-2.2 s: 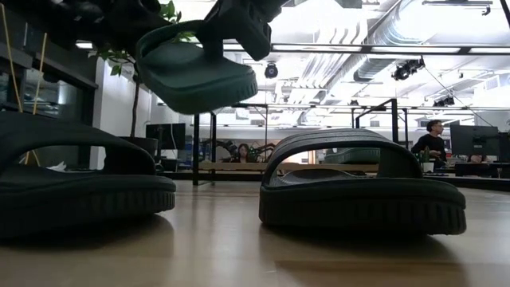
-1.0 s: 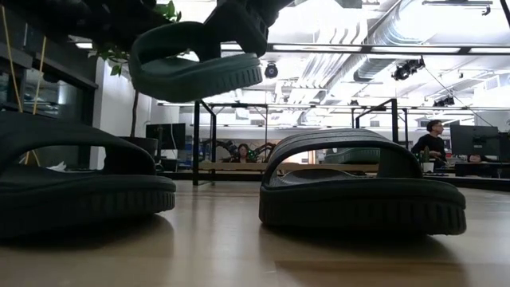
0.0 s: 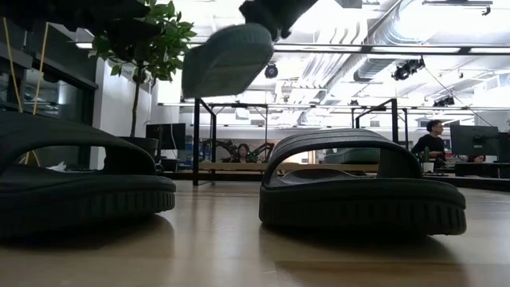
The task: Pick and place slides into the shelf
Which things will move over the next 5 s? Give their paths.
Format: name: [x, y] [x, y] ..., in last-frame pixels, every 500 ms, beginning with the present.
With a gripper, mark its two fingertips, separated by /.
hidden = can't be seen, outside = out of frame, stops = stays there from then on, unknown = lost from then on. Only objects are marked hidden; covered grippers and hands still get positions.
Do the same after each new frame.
green slide sandal: [227, 61] [235, 61] [270, 68] [297, 78] [298, 100] [297, 115] [299, 125] [303, 129] [306, 133] [310, 138] [312, 147]
robot's left gripper: [161, 22]/[153, 5] [161, 17]/[154, 4] [163, 14]/[158, 2] [164, 6]/outside stops
robot's right gripper: [234, 56]/[234, 56] [242, 60]/[242, 60] [281, 56]/[281, 56] [308, 74]/[308, 74] [303, 93]/[303, 93] [306, 111]/[306, 111] [309, 118]/[309, 118] [314, 123]/[314, 123] [317, 127]/[317, 127] [319, 128]/[319, 128] [317, 140]/[317, 140]

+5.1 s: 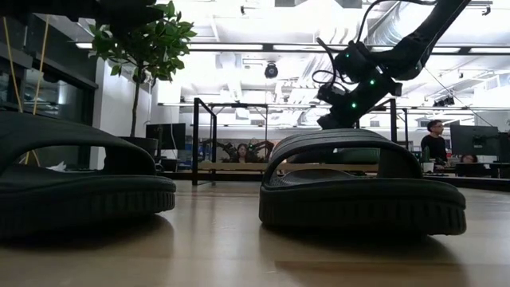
robot's left gripper: [164, 5]/outside [164, 5]/outside [164, 6]/outside [164, 6]/outside [164, 7]/outside [164, 8]/outside [159, 13]/outside [154, 20]/outside [159, 9]/outside stops
robot's right gripper: [318, 140]/[318, 140] [318, 141]/[319, 141] [318, 144]/[322, 141] [317, 115]/[322, 113] [312, 97]/[316, 96] [302, 86]/[306, 89] [299, 65]/[299, 75] [314, 47]/[309, 63] [332, 60]/[324, 80] [355, 87]/[346, 112] [359, 85]/[348, 115]

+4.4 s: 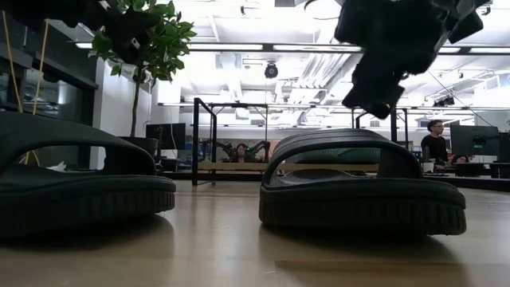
black slide sandal: [359, 185] [359, 185] [359, 185] [359, 185] [359, 185] [357, 186] [357, 186] [347, 178] [295, 149] [259, 135] [240, 99]
robot's left gripper: [159, 8]/outside [159, 9]/outside [159, 9]/outside [159, 9]/outside [159, 9]/outside [159, 9]/outside [159, 9]/outside [159, 9]/outside [155, 3]/outside outside [153, 19]/[139, 31]
robot's right gripper: [353, 77]/[343, 102] [359, 85]/[348, 115] [355, 92]/[346, 120] [358, 118]/[349, 148] [362, 117]/[354, 143] [363, 127]/[361, 135] [363, 132]/[363, 132] [350, 121]/[350, 121] [312, 81]/[312, 81] [283, 89]/[283, 89] [257, 68]/[257, 68]

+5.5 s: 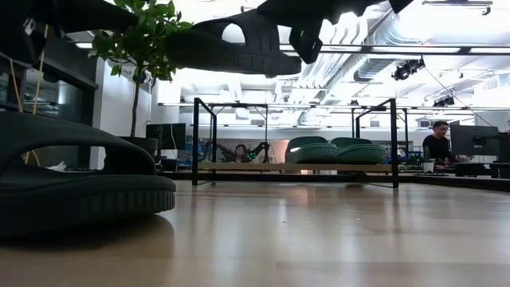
black slide sandal: [233, 46] [229, 47] [224, 37] [223, 36] [219, 36] [212, 41] [210, 37] [205, 37] [193, 43] [202, 61] [216, 88]
robot's left gripper: outside/[142, 7] outside/[149, 23] outside/[149, 23] outside/[153, 10] outside/[176, 24] outside/[181, 10] outside outside/[182, 1] outside/[181, 4] [202, 39]/[201, 46] [221, 69]/[220, 75]
robot's right gripper: [259, 15]/[259, 15] [255, 14]/[255, 14] [250, 3]/[250, 3] [247, 5]/[247, 5] [245, 2]/[245, 2] [235, 9]/[235, 9] [234, 4]/[234, 4] outside/[233, 11] outside/[248, 13] [260, 30]/[263, 45] [263, 44]/[268, 55]

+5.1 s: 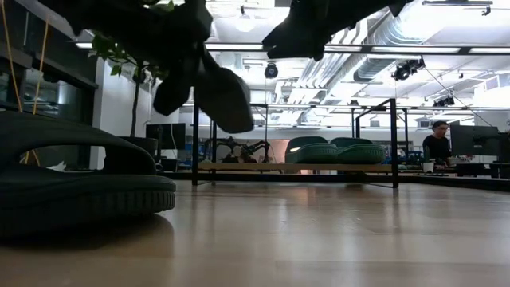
black slide sandal: [218, 94] [231, 99] [230, 117] [228, 131] [224, 139] [223, 145] stops
robot's left gripper: [226, 70]/[225, 75] [237, 73]/[237, 78] [237, 87]/[236, 92] [236, 114]/[235, 119] [232, 124]/[231, 129] [229, 135]/[228, 140] [230, 139]/[229, 144] [229, 141]/[228, 145] [228, 132]/[224, 148] [224, 137]/[218, 158] [224, 133]/[218, 155]

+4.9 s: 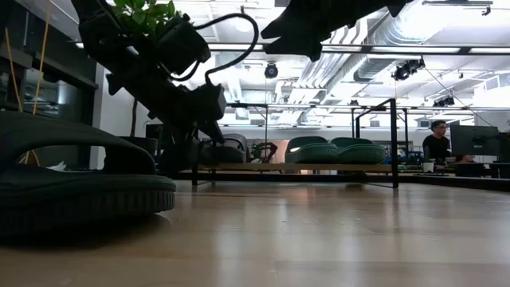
black slide sandal: [80, 177] [80, 177] [80, 177] [80, 177] [80, 177] [80, 177] [80, 177] [80, 177] [86, 174] [118, 157] [150, 141]
robot's left gripper: [224, 136]/[218, 157] [224, 109]/[220, 132] [205, 78]/[203, 87] [191, 59]/[178, 36] [131, 117]/[119, 94] [88, 98]/[58, 54] [74, 130]/[37, 81] [78, 146]/[42, 95] [84, 130]/[64, 102] [75, 112]/[75, 112] [126, 70]/[125, 68]
robot's right gripper: [262, 36]/[265, 50] [262, 35]/[265, 49] [263, 36]/[265, 50] [262, 33]/[265, 48] [268, 7]/[266, 30] outside/[277, 20] outside/[284, 10] outside/[289, 2] stops

